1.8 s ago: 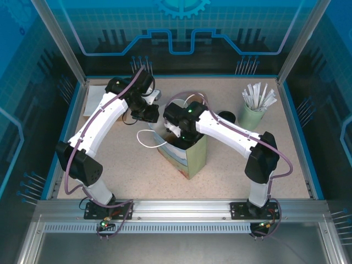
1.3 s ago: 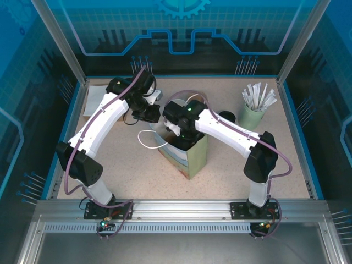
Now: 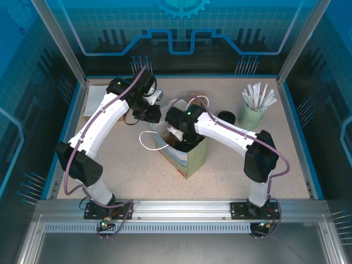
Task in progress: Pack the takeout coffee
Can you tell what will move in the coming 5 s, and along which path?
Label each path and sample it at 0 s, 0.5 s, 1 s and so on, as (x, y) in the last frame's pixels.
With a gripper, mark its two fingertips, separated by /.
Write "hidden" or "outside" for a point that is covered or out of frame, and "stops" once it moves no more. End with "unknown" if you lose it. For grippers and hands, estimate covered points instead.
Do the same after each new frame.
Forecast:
coffee cup with black lid: (184, 152) (184, 152) (184, 152) (184, 152) (184, 152) (184, 152) (184, 151) (183, 148) (184, 146) (185, 143) (186, 142)
robot's right gripper: (182, 159)/(195, 149) (183, 160)/(196, 149) (183, 160)/(196, 149) (183, 160)/(196, 150) (183, 160)/(196, 150) (183, 160)/(196, 150) (181, 158)/(194, 148) (179, 153)/(192, 142) (179, 147)/(193, 137) (181, 141)/(196, 131) (183, 143)/(198, 133)

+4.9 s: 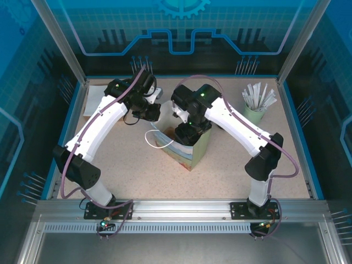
coffee cup with black lid: (186, 141) (186, 143) (186, 144) (187, 146) (188, 147) stops
robot's left gripper: (155, 118)/(156, 118) (155, 117)/(157, 118) (155, 117)/(157, 118) (153, 117)/(157, 118) (152, 118)/(157, 119) (154, 118)/(156, 119) (155, 118)/(155, 118) (155, 118)/(155, 118) (155, 118)/(155, 118) (154, 118)/(156, 119) (149, 112)/(162, 115)
robot's right gripper: (183, 143)/(198, 133) (184, 146)/(198, 136) (185, 149)/(198, 139) (186, 155)/(199, 146) (185, 157)/(199, 146) (182, 155)/(198, 144) (179, 151)/(195, 140) (178, 149)/(194, 138) (177, 138)/(195, 127) (187, 122)/(205, 113) (236, 116)/(253, 113)

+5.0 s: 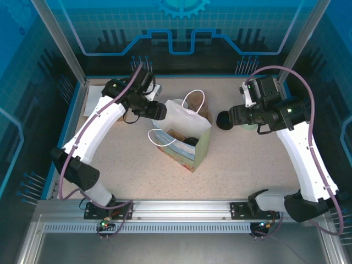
paper-wrapped straw: hidden hidden hidden (249, 103) (236, 108) (214, 118) (192, 127) hidden hidden hidden hidden
robot's left gripper: (149, 113)/(162, 115) (125, 112)/(142, 111) (124, 119)/(141, 118) (124, 119)/(141, 118) (125, 117)/(142, 116) (124, 115)/(140, 114) (122, 116)/(139, 115) (117, 116)/(133, 113) (116, 111)/(127, 108) (120, 102)/(127, 101) (119, 100)/(126, 100)
robot's right gripper: (235, 115)/(252, 113) (246, 108)/(254, 107) (247, 105)/(253, 105) (249, 106)/(250, 106) (264, 101)/(265, 101) (257, 104)/(258, 103) (204, 118)/(205, 117) (188, 111)/(199, 105) (217, 115)/(235, 106) (222, 120)/(240, 113) (223, 121)/(241, 114)

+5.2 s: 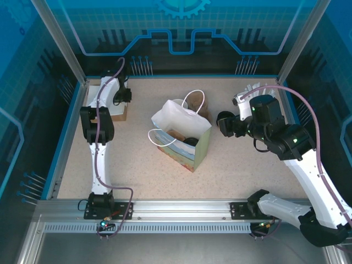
white napkin: (106, 100) (106, 100) (106, 97) (118, 87) (130, 76) (143, 82) (155, 88) (158, 92) (172, 103) (178, 115) (181, 122)
robot's left gripper: (120, 102)/(126, 102) (122, 101)/(123, 101) (120, 100)/(120, 100) (107, 70)/(107, 70) (117, 64)/(117, 64) (135, 72)/(135, 72) (151, 82)/(151, 82) (153, 81)/(153, 80) (125, 89)/(133, 90) (120, 100)/(130, 99) (120, 100)/(130, 99)
robot's right gripper: (223, 121)/(241, 114) (222, 121)/(240, 114) (221, 121)/(239, 114) (198, 121)/(213, 105) (156, 120)/(163, 92) (138, 108)/(147, 80) (146, 91)/(154, 70) (153, 88)/(154, 87) (169, 96)/(170, 96) (172, 110)/(173, 110) (173, 128)/(173, 127)

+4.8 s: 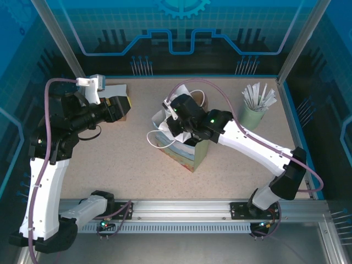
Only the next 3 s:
white napkin: (178, 117) (185, 128) (184, 125) (182, 123) stops
robot's left gripper: (120, 100)/(130, 100) (121, 100)/(131, 99) (122, 106)/(135, 104) (103, 129)/(121, 119) (100, 140)/(119, 133) (107, 132)/(125, 129) (114, 126)/(131, 125)
robot's right gripper: (171, 120)/(171, 119) (175, 130)/(179, 127) (176, 120)/(192, 107) (229, 126)/(253, 121) (239, 136)/(260, 137) (230, 126)/(248, 125) (229, 125)/(247, 123)

